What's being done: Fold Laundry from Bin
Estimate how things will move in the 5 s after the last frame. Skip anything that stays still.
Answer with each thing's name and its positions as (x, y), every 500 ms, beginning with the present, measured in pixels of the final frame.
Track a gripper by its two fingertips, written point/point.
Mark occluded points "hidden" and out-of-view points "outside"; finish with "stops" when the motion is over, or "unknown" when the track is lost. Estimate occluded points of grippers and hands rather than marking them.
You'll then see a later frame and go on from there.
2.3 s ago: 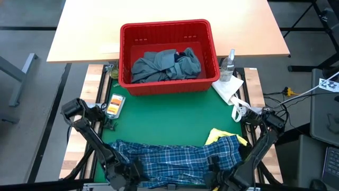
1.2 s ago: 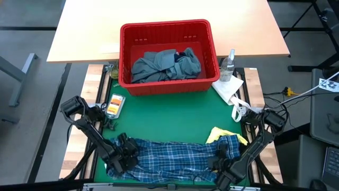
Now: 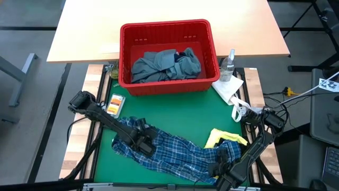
blue plaid shorts: (174, 152) (175, 152) (176, 152) (176, 152) (176, 152) (177, 153) (174, 152) (166, 151) (152, 151) (137, 151) (137, 152)
left gripper: (148, 128)/(157, 136) (155, 147)/(163, 154) (153, 150)/(161, 157) (152, 150)/(161, 157) (152, 150)/(160, 157) (153, 151)/(161, 158) (154, 154)/(162, 160) (146, 155)/(154, 161) (127, 153)/(134, 161) (108, 151)/(114, 160) (108, 152)/(114, 161)
right gripper: (211, 167)/(210, 169) (215, 170)/(210, 177) (225, 179)/(218, 185) (225, 180)/(219, 185) (224, 180)/(220, 184) (221, 181)/(219, 183) (210, 174)/(209, 176) (190, 168)/(189, 170) (165, 165)/(164, 167) (140, 162)/(139, 164) (140, 162)/(138, 167)

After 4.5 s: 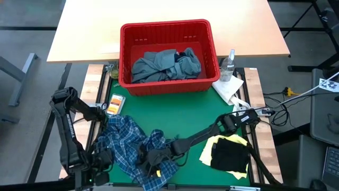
left gripper: (108, 151)/(114, 160) (108, 152)/(114, 161) (112, 158)/(119, 166) (124, 162)/(129, 173) (137, 165)/(138, 177) (139, 165)/(139, 176) stops
right gripper: (140, 162)/(139, 164) (140, 162)/(138, 167) (145, 159)/(140, 168) (166, 154)/(163, 166) (181, 154)/(179, 167) (181, 153)/(182, 164) (179, 152)/(183, 161) (171, 149)/(176, 158) (170, 151)/(175, 160) (168, 153)/(173, 160) (167, 156)/(171, 161)

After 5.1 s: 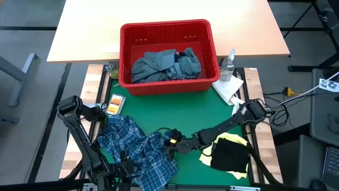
left gripper: (140, 166)/(140, 176) (137, 168)/(137, 179) (134, 171)/(135, 181) (128, 169)/(130, 179) (121, 161)/(123, 170) (120, 159)/(122, 166) (117, 157)/(121, 163) (113, 156)/(118, 164) (114, 157)/(118, 165) (120, 155)/(124, 161) (127, 152)/(130, 156)
right gripper: (166, 156)/(171, 161) (163, 157)/(166, 160) (159, 157)/(162, 160) (153, 153)/(155, 154) (146, 144)/(148, 145) (145, 139)/(147, 141) (145, 136)/(147, 140) (143, 133)/(148, 142) (141, 135)/(147, 144) (144, 142)/(149, 151) (147, 148)/(151, 155)

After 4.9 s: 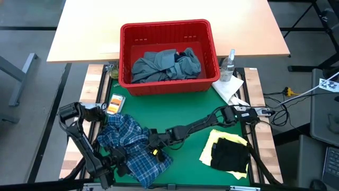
blue plaid shorts: (133, 148) (141, 145) (150, 144) (150, 144) (150, 142) (150, 142) (150, 142) (150, 142) (150, 142) stops
left gripper: (126, 153)/(128, 157) (134, 149)/(137, 153) (143, 147)/(146, 152) (140, 147)/(145, 154) (143, 144)/(146, 149) (141, 142)/(146, 149) (142, 150)/(146, 156) (155, 165)/(158, 168) (159, 168)/(161, 172) (161, 178)/(163, 181) (160, 178)/(162, 181)
right gripper: (146, 149)/(150, 156) (151, 146)/(155, 153) (159, 146)/(162, 153) (156, 141)/(160, 149) (157, 132)/(161, 140) (156, 129)/(160, 137) (168, 147)/(167, 156) (176, 159)/(174, 168) (176, 161)/(175, 169) (175, 163)/(173, 171) (170, 157)/(169, 165)

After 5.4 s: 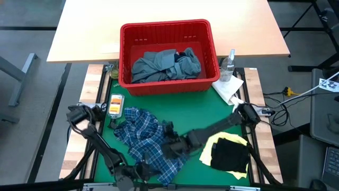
blue plaid shorts: (150, 145) (150, 145) (150, 145) (150, 145) (150, 145) (150, 145) (153, 146) (159, 147) (164, 149) (159, 145) (153, 143)
left gripper: (158, 170)/(160, 173) (145, 152)/(148, 157) (143, 150)/(146, 154) (139, 150)/(142, 154) (137, 150)/(140, 155) (137, 150)/(140, 155) (139, 148)/(143, 154) (142, 146)/(148, 153) (145, 143)/(152, 151) (152, 146)/(159, 154) (149, 149)/(155, 157)
right gripper: (163, 146)/(164, 155) (154, 132)/(157, 140) (155, 132)/(158, 140) (159, 139)/(161, 148) (170, 159)/(168, 168) (175, 171)/(171, 180) (177, 173)/(173, 180) (181, 174)/(178, 179) (185, 175)/(183, 178) (174, 167)/(173, 169) (159, 156)/(158, 159)

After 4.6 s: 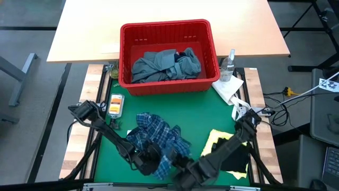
blue plaid shorts: (158, 144) (152, 143) (148, 142) (150, 147) (158, 158) (154, 159) (150, 157) (146, 154) stops
left gripper: (154, 146)/(160, 154) (148, 150)/(153, 157) (142, 148)/(146, 154) (147, 154)/(149, 157) (153, 160)/(155, 163) (148, 161)/(150, 163) (144, 157)/(145, 159) (139, 153)/(140, 155) (135, 152)/(137, 158) (132, 153)/(135, 163) (129, 148)/(132, 159)
right gripper: (172, 164)/(170, 167) (156, 154)/(155, 157) (155, 155)/(153, 157) (156, 158)/(155, 160) (159, 164)/(157, 166) (159, 165)/(157, 167) (154, 158)/(153, 160) (149, 151)/(148, 153) (147, 149)/(145, 151) (144, 147)/(143, 149) (144, 147)/(143, 149)

